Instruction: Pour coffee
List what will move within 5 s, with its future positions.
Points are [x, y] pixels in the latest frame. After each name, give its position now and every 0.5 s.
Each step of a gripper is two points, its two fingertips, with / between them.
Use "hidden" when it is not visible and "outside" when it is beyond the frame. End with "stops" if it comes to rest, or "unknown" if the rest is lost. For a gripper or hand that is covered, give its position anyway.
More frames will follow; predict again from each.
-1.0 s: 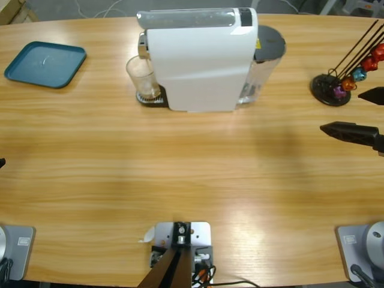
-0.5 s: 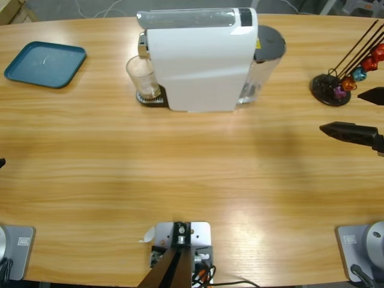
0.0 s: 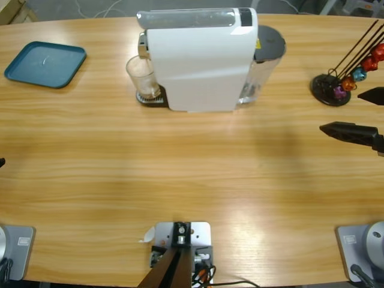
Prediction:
robot's left gripper: outside outside outside outside outside [29, 23]/[50, 56] [87, 41]/[106, 64] [112, 44]/[128, 68] [126, 45]/[142, 68] [132, 55]/[146, 76] [141, 68]/[141, 68]
robot's right gripper: [333, 128]/[370, 97] [333, 128]/[370, 97] [333, 128]/[370, 97] [333, 128]/[370, 97] [332, 124]/[369, 93] [325, 126]/[362, 95] [321, 126]/[357, 96] [316, 124]/[352, 94] [312, 125]/[347, 95] [309, 121]/[345, 92] [309, 121]/[345, 92]

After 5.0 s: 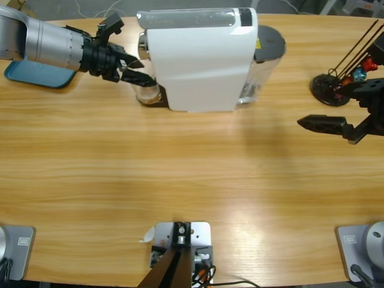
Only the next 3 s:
clear glass cup: [145, 82] [140, 82] [76, 50] [55, 54] [34, 58] [37, 57] [37, 57]
robot's left gripper: [141, 68]/[141, 68] [136, 68]/[136, 68] [65, 37]/[65, 37] [16, 35]/[16, 35] [23, 49]/[23, 49] [13, 44]/[39, 48] outside/[10, 32]
robot's right gripper: [309, 121]/[345, 92] [309, 124]/[344, 94] [310, 123]/[346, 93] [310, 123]/[346, 93] [310, 123]/[345, 94] [308, 124]/[344, 95] [331, 128]/[368, 95]

